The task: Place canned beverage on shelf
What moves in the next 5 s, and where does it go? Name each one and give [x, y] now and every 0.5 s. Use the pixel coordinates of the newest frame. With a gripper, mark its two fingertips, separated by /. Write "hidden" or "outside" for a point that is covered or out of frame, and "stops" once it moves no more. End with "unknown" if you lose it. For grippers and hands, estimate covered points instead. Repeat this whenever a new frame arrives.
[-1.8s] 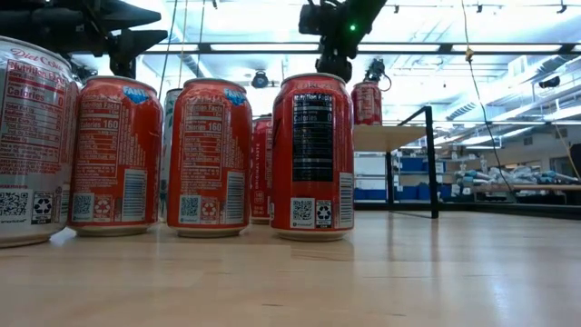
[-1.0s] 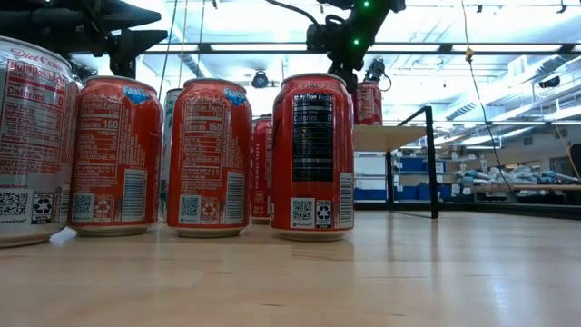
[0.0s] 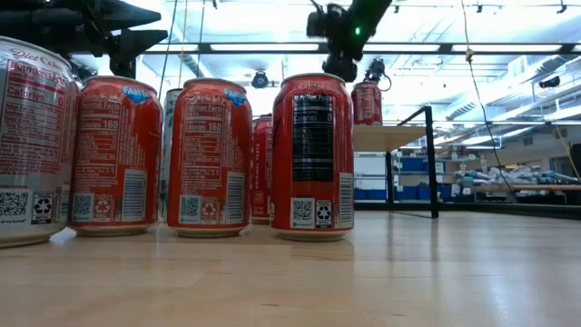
robot's left gripper: [166, 32]/[159, 15] [166, 33]/[160, 16] [166, 33]/[160, 16] [166, 33]/[160, 16] [166, 33]/[160, 16] [164, 26]/[155, 8] outside [209, 28]/[206, 16] [198, 70]/[193, 52] [195, 99]/[192, 80] [197, 110]/[196, 92]
robot's right gripper: [322, 94]/[327, 77] [355, 81]/[357, 61] [376, 101]/[373, 77] [375, 107]/[374, 85] [357, 85]/[360, 64] [323, 39]/[332, 41] [356, 42]/[359, 41] [377, 32]/[382, 30] [370, 27]/[383, 22] [374, 28]/[386, 24] [371, 33]/[383, 29]

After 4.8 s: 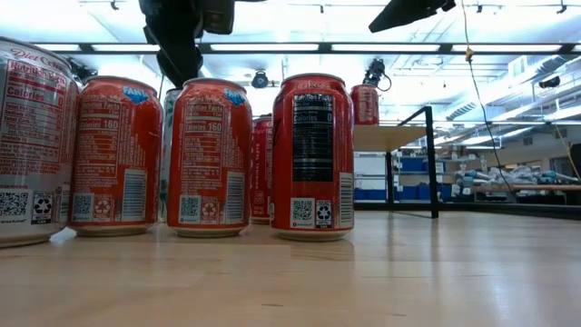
slim silver can with green logo: [185, 155] [190, 154] [199, 140] [226, 81] [249, 57] [267, 85] [270, 91] stops
robot's left gripper: [198, 106]/[196, 88] [192, 116]/[191, 103] [203, 105]/[197, 93] [223, 47]/[221, 28] [245, 33]/[246, 16] [266, 64]/[267, 53] [267, 70]/[268, 59] [270, 70]/[271, 60] [273, 69]/[275, 57] [278, 41]/[281, 31] [244, 34]/[247, 22]
robot's right gripper: [371, 30]/[383, 27] [370, 38]/[383, 34] [370, 37]/[382, 34] [370, 37]/[382, 33] [369, 36]/[381, 33] [366, 36]/[378, 33] [367, 46]/[379, 41] stops

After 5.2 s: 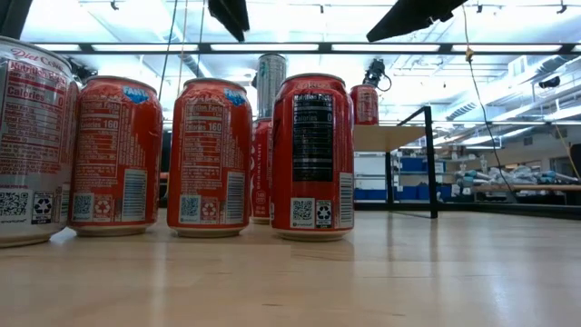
robot's left gripper: [243, 43]/[247, 33] [220, 77]/[233, 70] [242, 88]/[258, 83] [248, 92]/[262, 89] [251, 91]/[260, 89] [249, 91]/[258, 91] [252, 87]/[262, 87] [250, 85]/[258, 85] [253, 91]/[260, 88] [260, 86]/[267, 83] [262, 83]/[269, 81]

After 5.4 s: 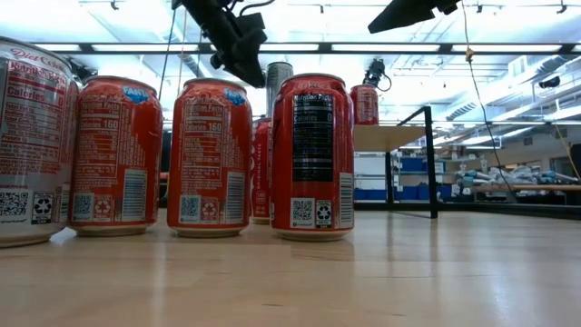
slim silver can with green logo: [280, 95] [281, 95] [283, 95] [286, 95] [291, 94] stops
robot's left gripper: [257, 85]/[264, 84] [258, 82]/[265, 82] [260, 105]/[266, 105] [264, 111]/[271, 111] [270, 111]/[277, 110] [265, 85]/[271, 83] [246, 78]/[245, 73] [239, 28]/[240, 17] outside [37, 21]/outside [21, 47]/outside
robot's right gripper: [370, 30]/[380, 28] [370, 30]/[380, 28] [370, 30]/[379, 28] [370, 30]/[379, 28] [370, 29]/[379, 28] [371, 31]/[380, 29] [366, 24]/[368, 34] [363, 19]/[367, 32] [367, 8]/[371, 21] outside/[370, 7] outside/[370, 6]

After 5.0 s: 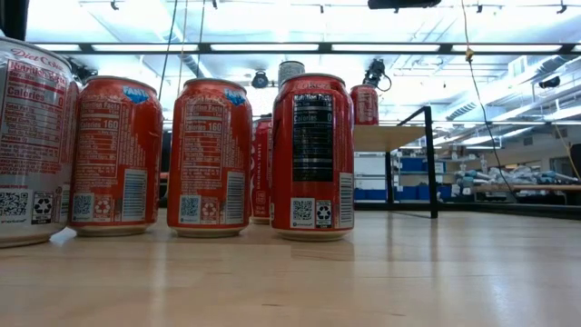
robot's left gripper: [21, 47]/outside [12, 69]/[4, 52] [9, 72]/[1, 50] [15, 61]/[10, 36] [3, 72]/outside [2, 60]/outside [33, 44]/[26, 15] [31, 51]/[22, 18] outside outside [4, 115]/outside

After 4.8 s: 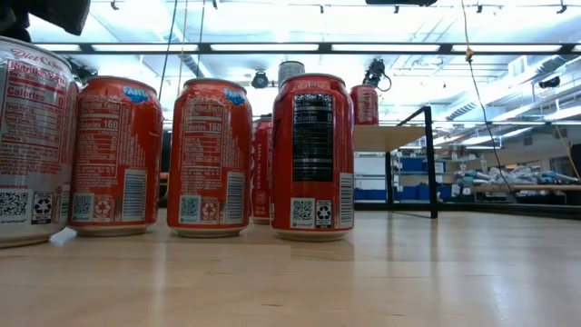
slim silver can: hidden hidden hidden [208, 57] [260, 48] [287, 54] [291, 63] [290, 72] [290, 82] [294, 83] [298, 83]
robot's left gripper: outside [22, 104]/[8, 95] [120, 53]/[118, 36] [217, 47]/[218, 32] [262, 37]/[266, 24] [278, 47]/[283, 35] [283, 70]/[286, 60] [285, 72]/[287, 63] [287, 77]/[289, 68] [288, 78]/[291, 69] [277, 78]/[278, 71]
robot's right gripper: outside/[366, 1] outside/[366, 2] outside/[366, 8] [364, 8]/[367, 24] [367, 29]/[371, 40] [363, 33]/[369, 44] [363, 39]/[369, 49] stops

